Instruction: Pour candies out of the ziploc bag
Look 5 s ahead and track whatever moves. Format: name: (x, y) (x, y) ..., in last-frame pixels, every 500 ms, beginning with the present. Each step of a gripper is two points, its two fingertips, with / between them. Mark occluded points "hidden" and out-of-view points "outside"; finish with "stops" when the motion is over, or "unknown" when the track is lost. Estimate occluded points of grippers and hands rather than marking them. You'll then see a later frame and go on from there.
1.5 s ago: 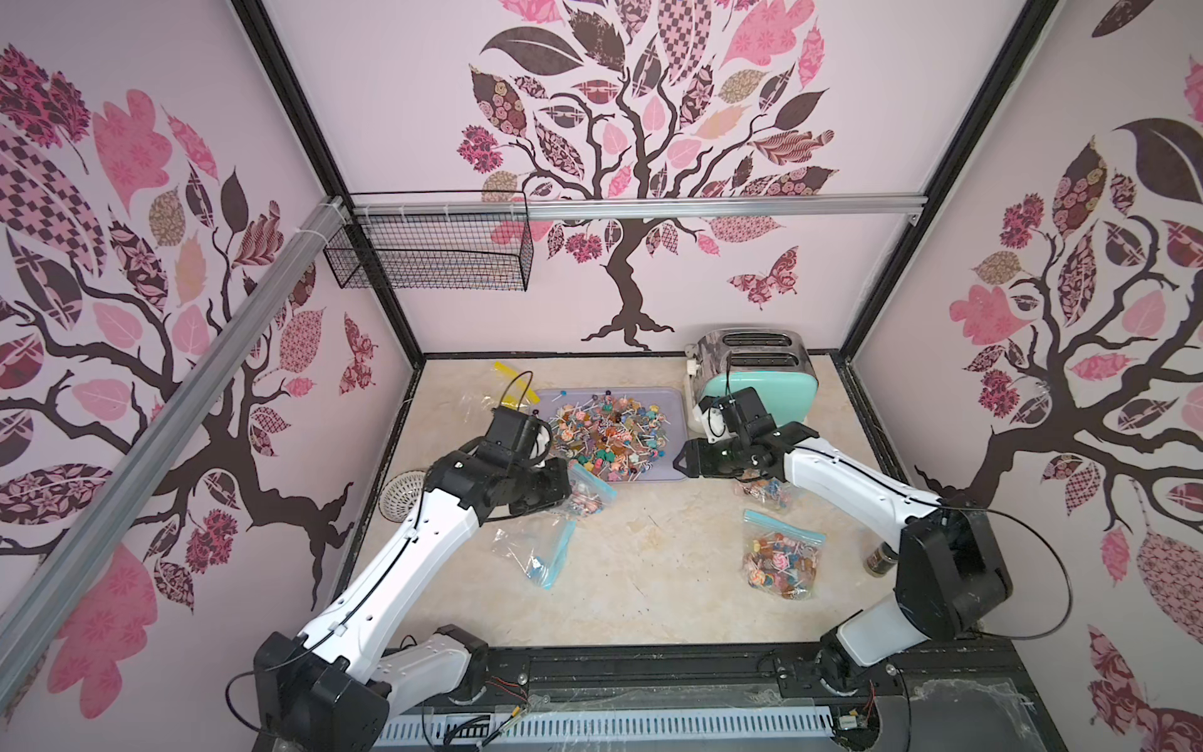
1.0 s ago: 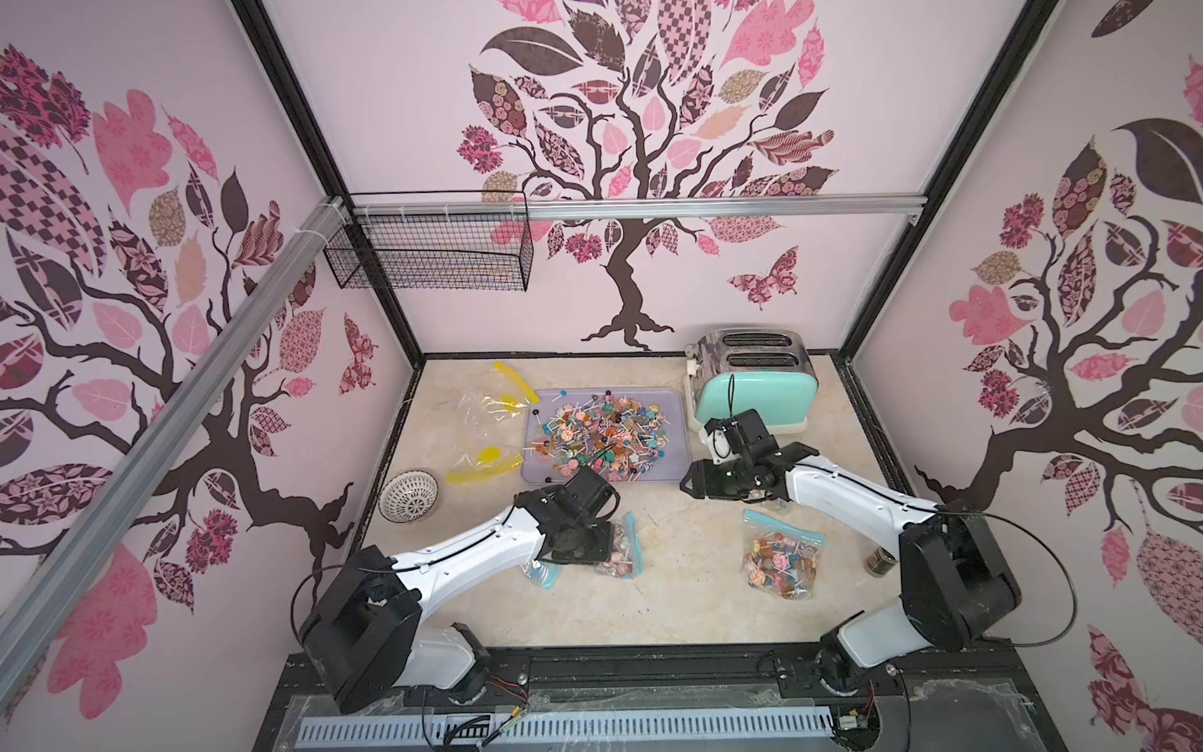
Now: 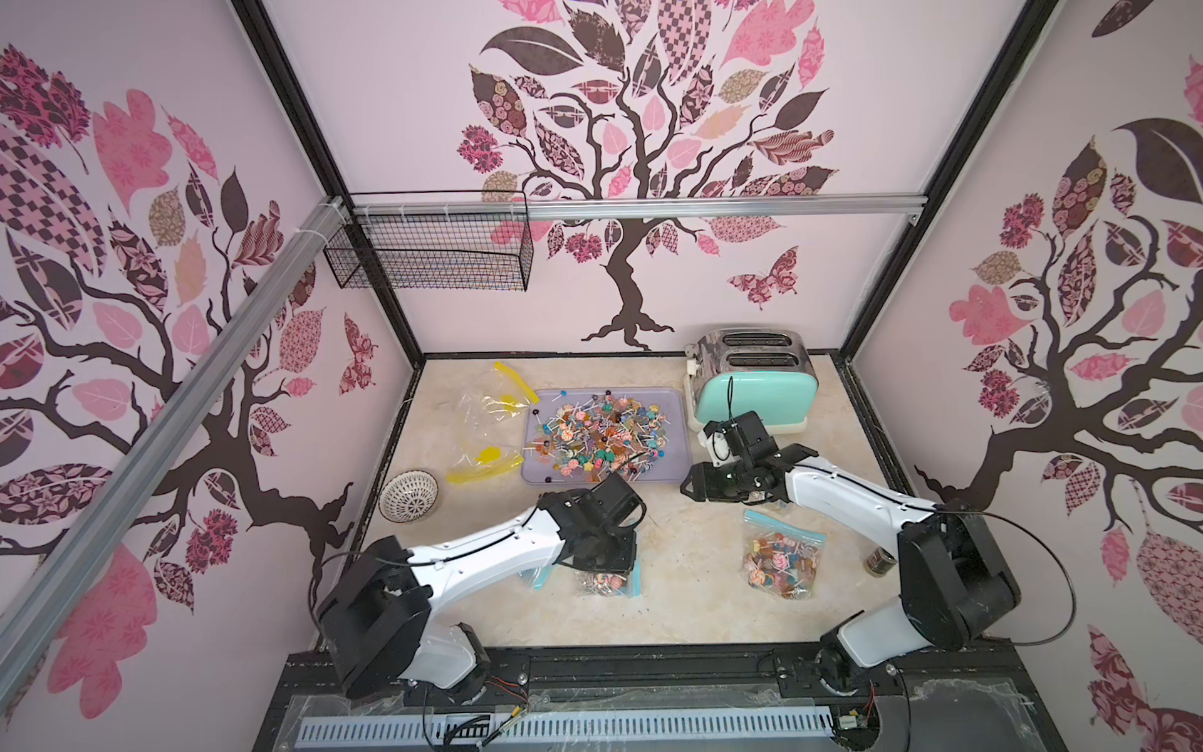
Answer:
robot's left gripper: (618, 565)/(633, 566) (631, 564)/(647, 565) (630, 565)/(645, 565) (632, 567)/(644, 568) (637, 567)/(643, 568) stops
robot's right gripper: (681, 489)/(701, 491) (686, 498)/(706, 499) (685, 498)/(704, 499) (685, 500)/(704, 501) (685, 501)/(703, 502) (683, 503)/(702, 504) (683, 503)/(702, 504) (683, 503)/(701, 504) (663, 546)/(676, 545) (650, 564)/(659, 565) (645, 563)/(651, 564)

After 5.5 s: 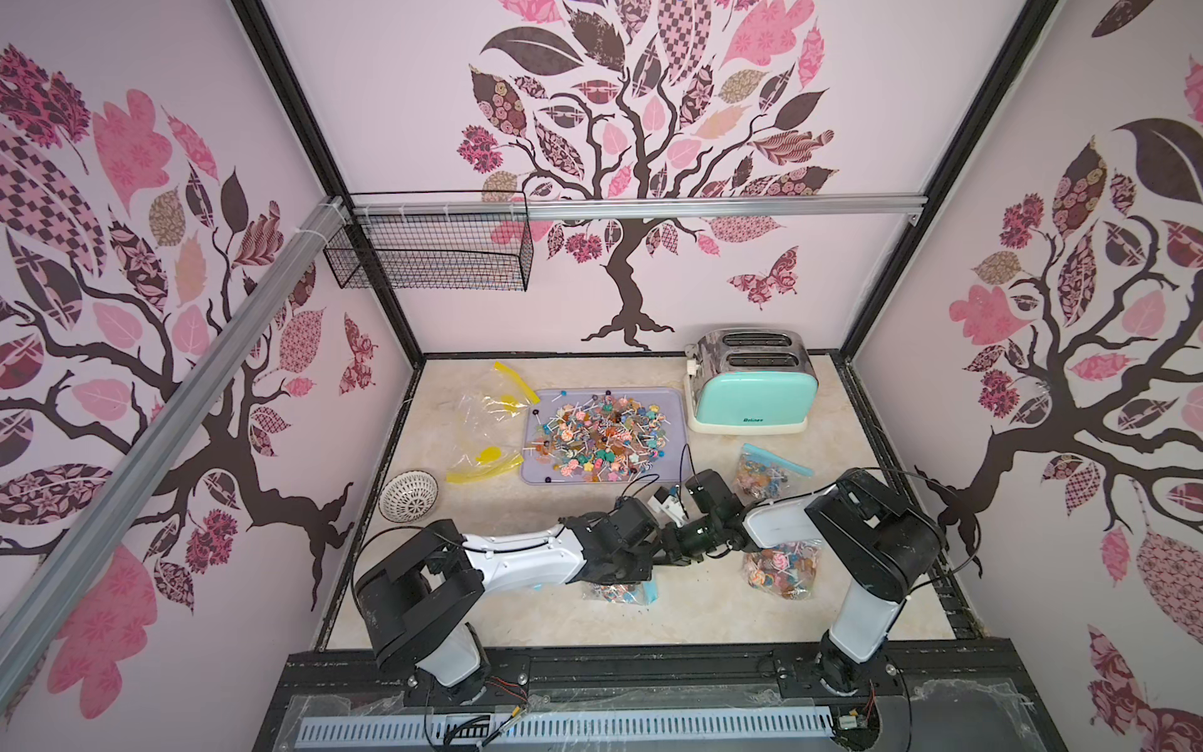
robot's left gripper: (642, 572)/(644, 572) (636, 573)/(637, 572) (630, 565)/(631, 565) (622, 548)/(624, 548) (627, 564)/(638, 562) (634, 572)/(650, 572) (639, 567)/(652, 567) (640, 566)/(649, 564) (643, 566)/(654, 563) (646, 563)/(648, 563) (634, 561)/(636, 561)

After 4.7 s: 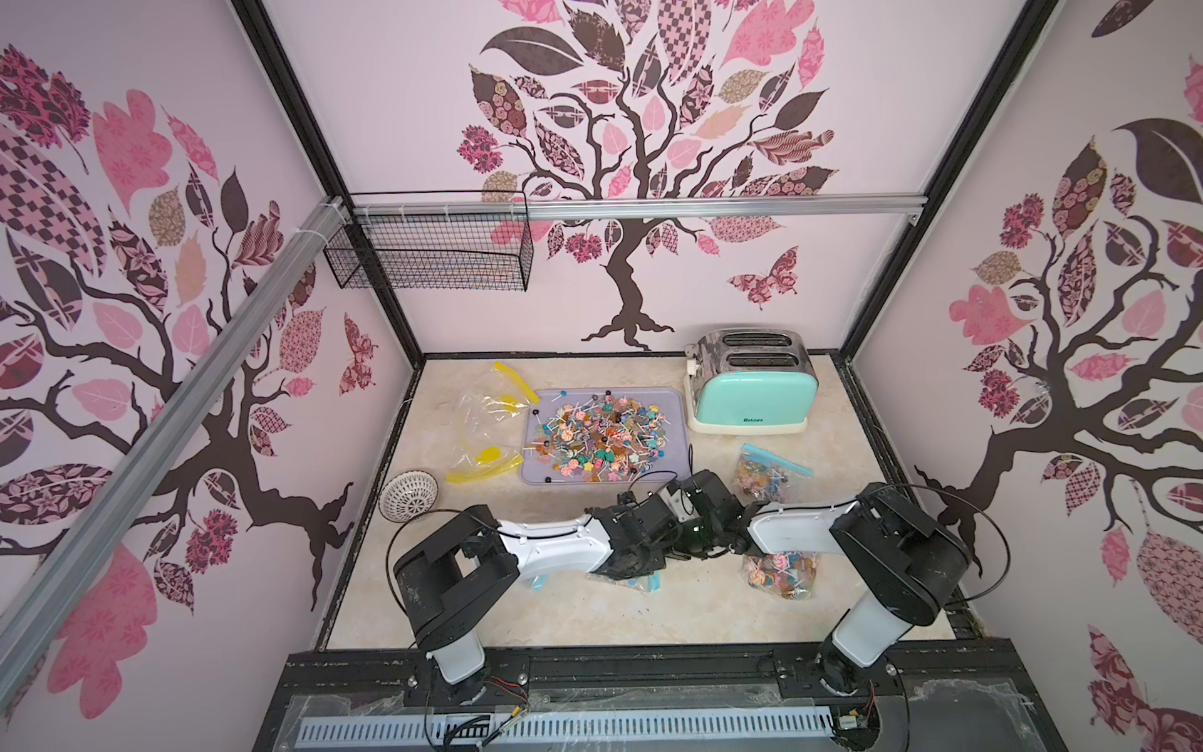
robot's left gripper: (645, 562)/(647, 562) (632, 556)/(634, 556) (630, 550)/(631, 550) (637, 558)/(650, 558) (635, 571)/(651, 573) (625, 561)/(643, 563) (621, 557)/(638, 557) (620, 543)/(638, 541) (636, 534)/(656, 533) (633, 539)/(652, 538) (635, 543)/(648, 542)

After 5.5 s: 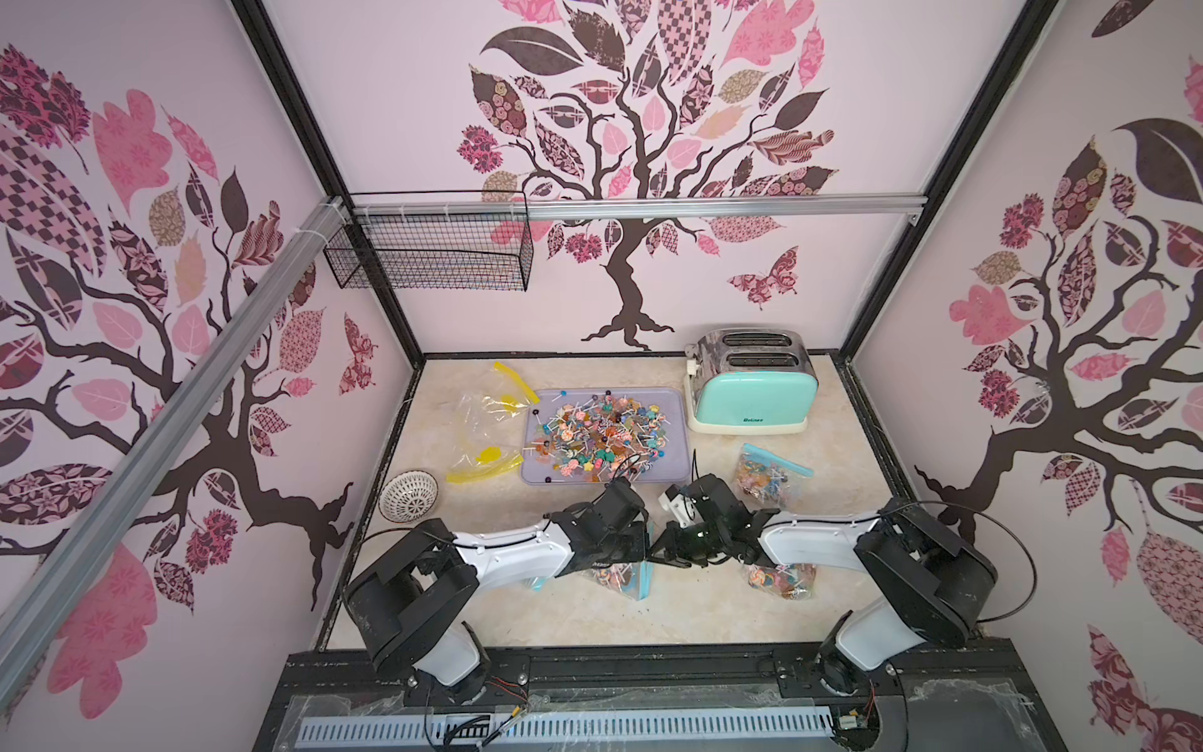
robot's left gripper: (643, 547)/(649, 546) (648, 555)/(650, 555) (636, 563)/(638, 562) (628, 545)/(629, 544) (645, 543)/(647, 542) (634, 546)/(658, 547) (605, 541)/(641, 540) (588, 553)/(626, 550) (580, 570)/(621, 559) (600, 566)/(629, 557) (607, 565)/(617, 562)
robot's right gripper: (646, 559)/(646, 559) (651, 564)/(651, 564) (652, 566)/(652, 566) (655, 556)/(655, 556) (659, 547)/(673, 547) (646, 524)/(668, 530) (651, 555)/(671, 560) (650, 565)/(657, 567) (648, 558)/(648, 558) stops

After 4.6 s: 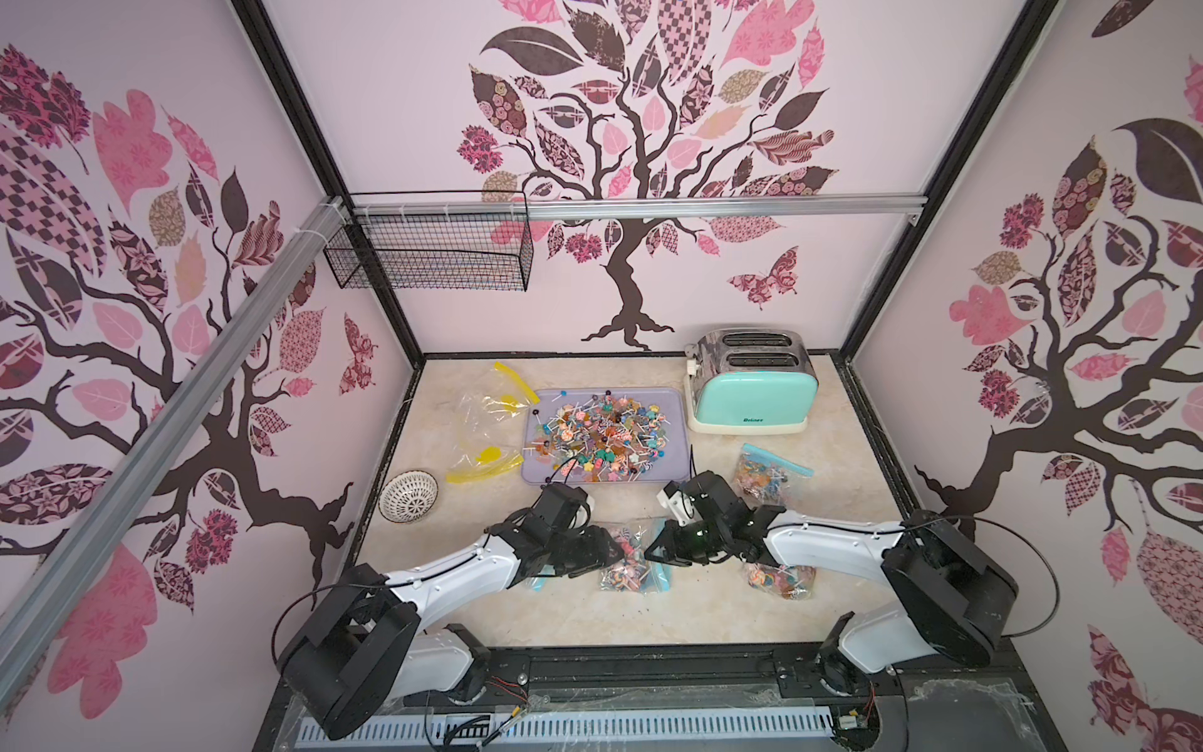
small ziploc bag of candies: (633, 558) (633, 558) (635, 553) (635, 553) (633, 501) (631, 441) (630, 424) (630, 431) (630, 426) (624, 421) (618, 424)
robot's left gripper: (605, 563)/(624, 557) (609, 564)/(612, 563) (606, 556)/(619, 552) (609, 553)/(611, 553) (604, 504)/(605, 504) (607, 427)/(608, 426) (617, 409)/(618, 409) stops
robot's right gripper: (645, 557)/(646, 557) (645, 558)/(645, 558) (634, 537)/(635, 538) (635, 538)/(635, 538) (622, 483)/(622, 483) (625, 405)/(625, 405) (635, 406)/(639, 407) (632, 416)/(649, 422) (635, 406)/(658, 412) (636, 412)/(661, 418) (642, 416)/(665, 422)

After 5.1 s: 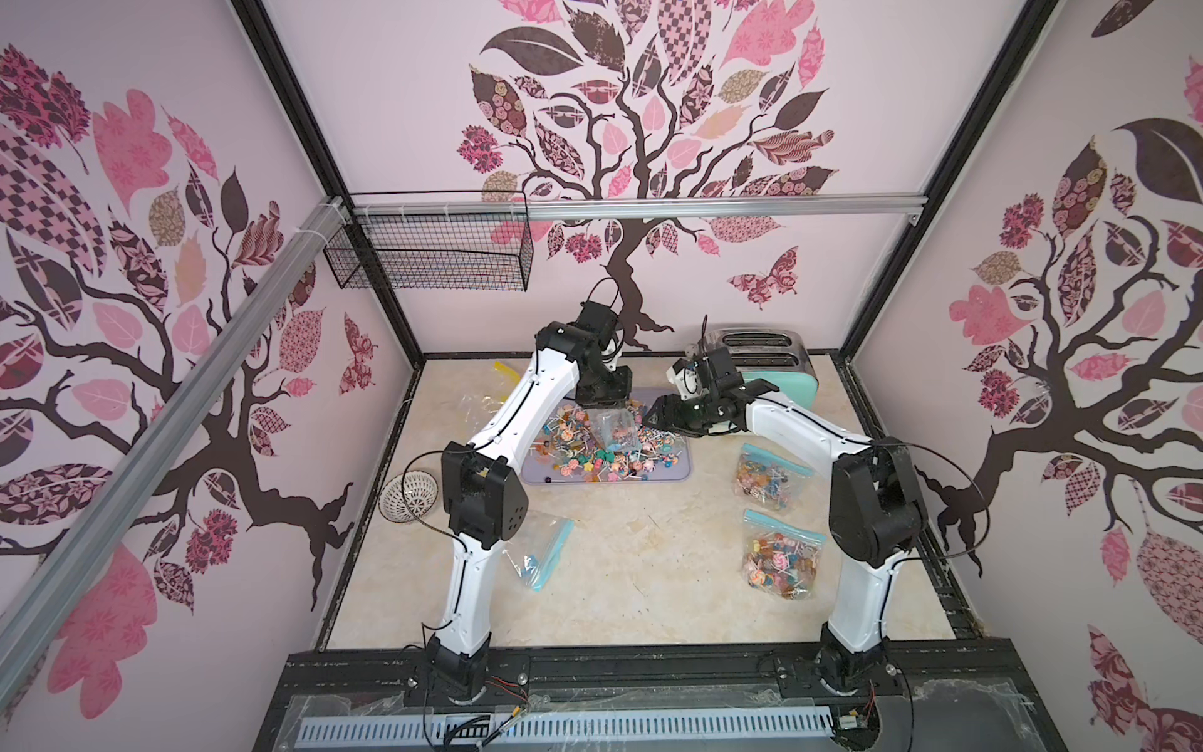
small ziploc bag of candies: (617, 425) (607, 427) (559, 465) (520, 493) (502, 503) stops
large ziploc bag of candies: (780, 556) (780, 556) (780, 556) (780, 556) (780, 556) (780, 556) (780, 556) (771, 559) (757, 562) (742, 565) (674, 548)
robot's left gripper: (620, 403)/(621, 403) (616, 397)/(618, 397) (571, 431)/(573, 431) (497, 503)/(498, 502) (468, 525)/(498, 503) (494, 502)/(540, 482) (650, 552)/(693, 566) (724, 564)/(758, 577) (752, 571)/(753, 572) (710, 574)/(711, 575) (611, 540)/(612, 540)
robot's right gripper: (641, 423)/(663, 427) (639, 444)/(658, 448) (652, 447)/(674, 448) (661, 465)/(683, 465) (667, 472)/(692, 473) (722, 515)/(759, 519) (765, 481)/(805, 495) (781, 469)/(818, 484) (777, 473)/(813, 487) (767, 474)/(803, 487) (742, 494)/(773, 504)

